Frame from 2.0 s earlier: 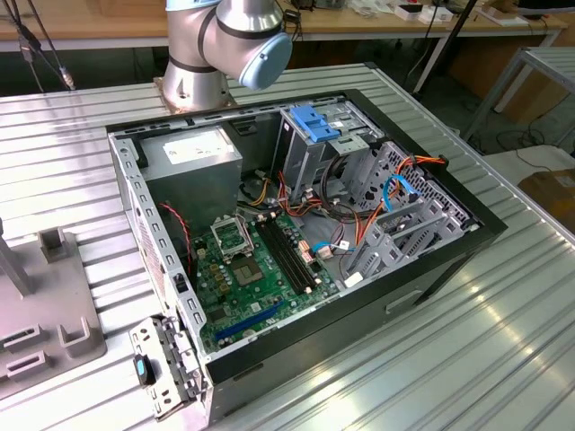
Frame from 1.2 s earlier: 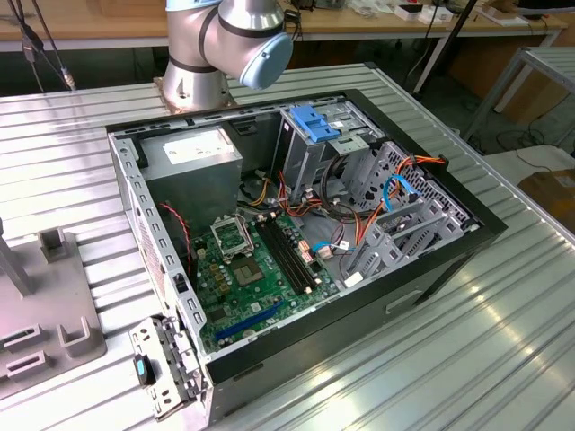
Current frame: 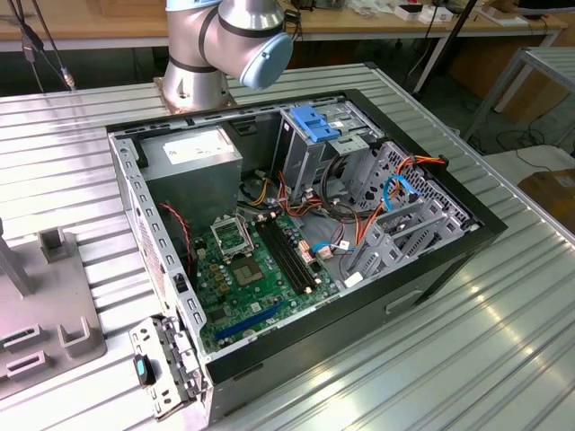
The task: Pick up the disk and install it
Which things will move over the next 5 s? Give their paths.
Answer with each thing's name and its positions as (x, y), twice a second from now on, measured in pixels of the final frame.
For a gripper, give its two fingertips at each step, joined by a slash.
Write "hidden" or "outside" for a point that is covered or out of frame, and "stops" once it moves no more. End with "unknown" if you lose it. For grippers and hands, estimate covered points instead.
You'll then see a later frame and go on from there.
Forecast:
hard disk in blue caddy: hidden hidden hidden hidden hidden hidden hidden hidden hidden (8, 94) (14, 70)

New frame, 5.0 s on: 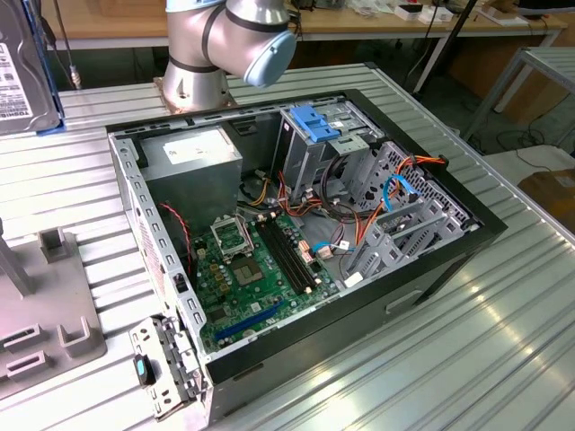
hard disk in blue caddy: (14, 70) (23, 64) (34, 60) (47, 59) (60, 57) (66, 57) (79, 56) (99, 55) (130, 54) (153, 53) (171, 51)
gripper: outside outside outside (2, 0)/(6, 15) (23, 0)/(28, 15) outside/(29, 15) outside/(43, 15) outside/(78, 14) outside/(114, 13) outside/(136, 12) outside/(161, 12)

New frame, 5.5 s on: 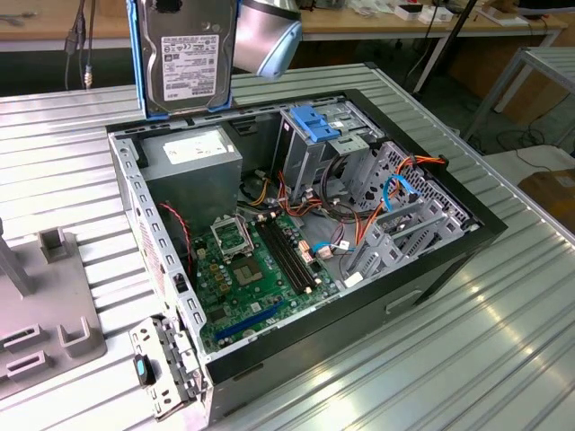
hard disk in blue caddy: (187, 50) (195, 50) (203, 50) (213, 49) (227, 48) (241, 47) (255, 46) (268, 46) (280, 45) (293, 44) (299, 45)
gripper: outside/(174, 11) outside/(175, 11) outside/(187, 11) outside/(204, 11) outside/(221, 11) outside/(238, 10) outside/(244, 10) outside/(258, 10) outside/(281, 9) outside/(295, 9) outside/(302, 9)

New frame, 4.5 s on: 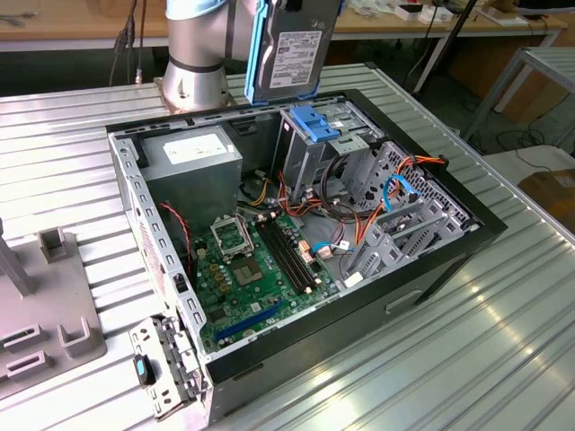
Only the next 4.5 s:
hard disk in blue caddy: (293, 44) (299, 45) (305, 46) (310, 48) (315, 52) (318, 54) (319, 55) stops
gripper: outside/(295, 9) outside/(302, 9) (294, 2)/(306, 12) (299, 6)/(312, 18) (304, 11)/(317, 22) (306, 12)/(319, 24) (307, 13)/(320, 24) (307, 13)/(320, 24) (308, 13)/(321, 25) (313, 13)/(326, 24)

